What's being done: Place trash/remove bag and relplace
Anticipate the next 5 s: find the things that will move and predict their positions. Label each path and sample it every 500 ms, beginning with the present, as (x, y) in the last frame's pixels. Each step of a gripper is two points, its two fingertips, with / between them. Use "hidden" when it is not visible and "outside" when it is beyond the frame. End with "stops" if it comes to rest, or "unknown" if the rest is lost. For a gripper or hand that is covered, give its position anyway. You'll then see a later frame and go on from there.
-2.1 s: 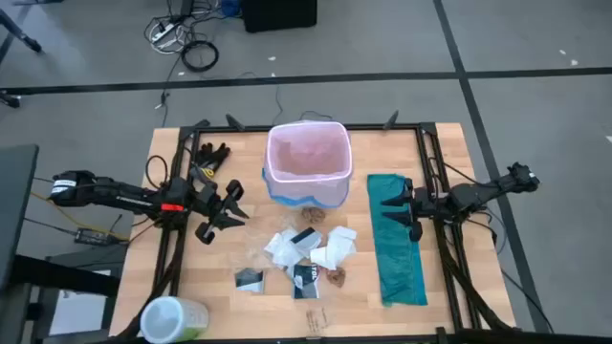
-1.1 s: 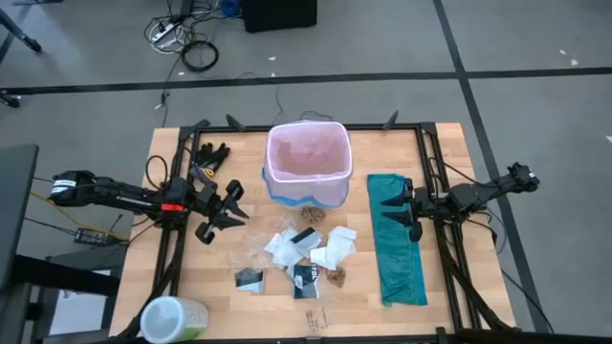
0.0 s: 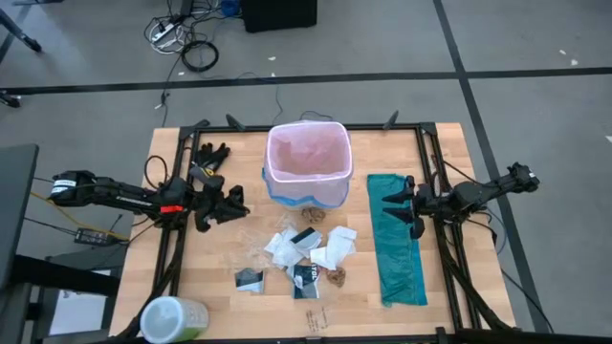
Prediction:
white tissue: (341, 245) (341, 245) (341, 245) (341, 245) (341, 245) (340, 232) (339, 216) (335, 191) (321, 148) (314, 160) (317, 168)
robot's left gripper: (251, 210)/(247, 213) (251, 166)/(249, 168) (271, 183)/(272, 187) (254, 217)/(255, 222) (252, 220)/(254, 225) (256, 221)/(258, 226) (256, 220)/(258, 225) (257, 214)/(259, 219) stops
robot's right gripper: (384, 208)/(383, 199) (410, 181)/(406, 173) (379, 229)/(377, 221) (347, 247)/(348, 237) (339, 251)/(341, 235) (345, 241)/(345, 240) (348, 243)/(348, 243) (340, 179)/(340, 179) (322, 148)/(322, 148) (320, 143)/(327, 131) (347, 220)/(350, 206)

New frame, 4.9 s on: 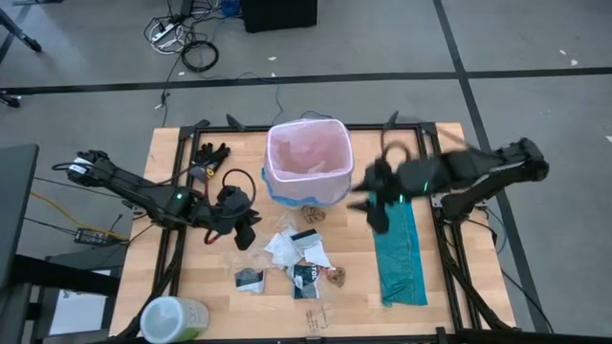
white tissue: (317, 168) (317, 168) (316, 165) (315, 161) stops
crumpled brown paper: (313, 214) (313, 214) (313, 214) (313, 214) (314, 214) (310, 216) (304, 217) (311, 196) (318, 140) hidden hidden
robot's right gripper: (347, 210)/(349, 195) (342, 233)/(351, 221) (322, 236)/(332, 224) (313, 220)/(324, 207) (313, 216)/(323, 203) (314, 219)/(322, 211) (314, 230)/(314, 230) (323, 193)/(323, 193) (329, 144)/(329, 143) (321, 182)/(325, 167) (338, 259)/(342, 243)

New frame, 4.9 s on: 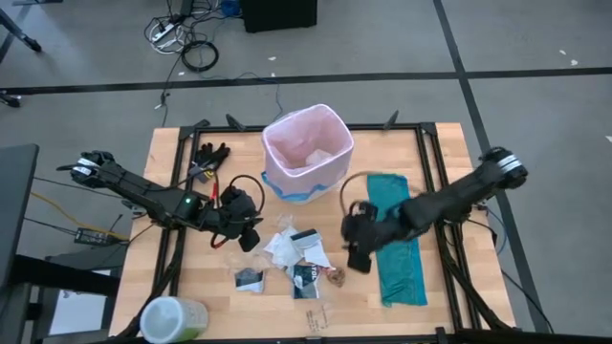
crumpled brown paper: (336, 276) (336, 276) (336, 276) (342, 267) (338, 247) (327, 155) (314, 146) (302, 166) stops
white paper piece: (318, 255) (318, 255) (318, 255) (325, 246) (327, 243) (329, 243) (329, 243) (329, 243) (329, 243) hidden hidden
robot's right gripper: (342, 250)/(345, 234) (343, 276)/(347, 259) (338, 284)/(344, 269) (344, 272)/(345, 272) (339, 253)/(339, 253) (325, 154)/(325, 154) (317, 149)/(320, 143) (326, 214)/(330, 199) (332, 244)/(339, 230) (336, 253)/(342, 239) (342, 248)/(342, 248)

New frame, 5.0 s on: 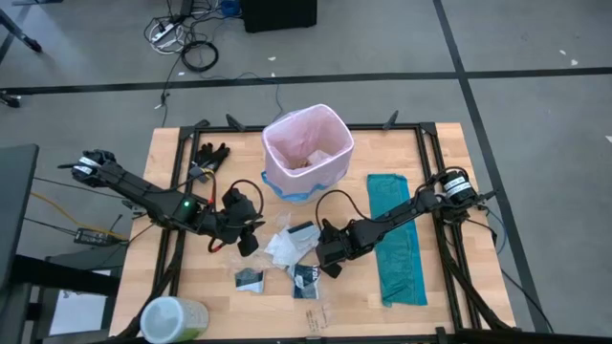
white paper piece: hidden (327, 239) (328, 237) (330, 235) (330, 234) (334, 231) hidden hidden (339, 231) stops
robot's right gripper: (342, 248)/(342, 248) (337, 236)/(337, 236) (334, 252)/(335, 234) (334, 257)/(334, 240) (344, 243)/(344, 243) (342, 234)/(342, 234) (337, 229)/(337, 222) (340, 240)/(343, 224) (351, 255)/(355, 240) (351, 253)/(354, 239) (343, 243)/(345, 230)

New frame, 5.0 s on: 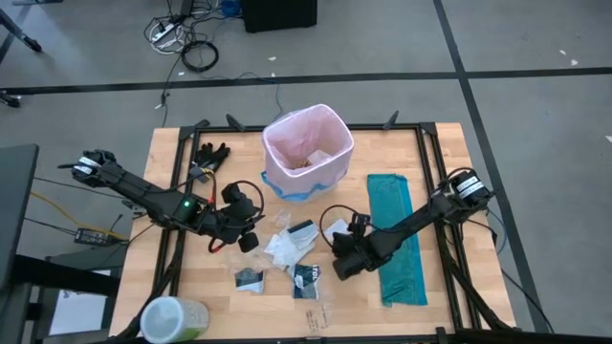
white paper piece: (337, 231) (339, 232) hidden (307, 153) (312, 155) (318, 158) stops
robot's left gripper: (262, 210)/(265, 216) (262, 208)/(264, 214) (264, 209)/(266, 214) (275, 215)/(278, 221) (277, 215)/(280, 221) (274, 215)/(276, 221) (273, 214)/(276, 220) stops
robot's right gripper: (343, 243)/(345, 230) (353, 240)/(353, 240) (338, 234)/(338, 234) (312, 176)/(312, 176) (305, 141)/(306, 139) (313, 218)/(313, 202) (309, 254)/(308, 238) (308, 248)/(307, 233) (307, 241)/(308, 227) (308, 240)/(309, 226) (309, 235)/(310, 222)

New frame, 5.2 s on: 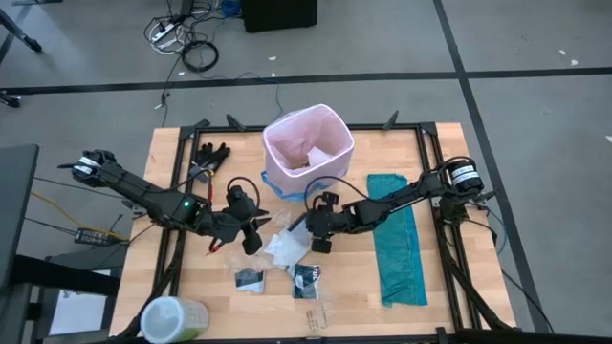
white packet with dark stripe: (302, 229) (296, 228) (292, 226) (292, 226) (295, 222) (297, 224) (294, 205) (289, 169) (298, 163) (307, 158) (309, 157)
large crumpled white tissue: (287, 248) (287, 248) (287, 248) (287, 248) (286, 248) (286, 258) (287, 273) stops
robot's left gripper: (269, 212)/(271, 218) (269, 213)/(271, 219) (265, 209)/(267, 215) (261, 209)/(263, 215) (261, 209)/(263, 215) (261, 208)/(263, 214) (251, 191)/(254, 196) (243, 182)/(246, 188) (240, 184)/(244, 188) (254, 192)/(254, 192) (275, 210)/(275, 210)
robot's right gripper: (308, 225)/(310, 217) (301, 230)/(301, 230) (302, 239)/(302, 236) (299, 239)/(302, 226) (301, 229)/(305, 218) (301, 232)/(301, 232) (302, 207)/(302, 207) (302, 138)/(302, 138) (303, 145)/(309, 135) (340, 143)/(341, 136) (373, 165)/(373, 165)

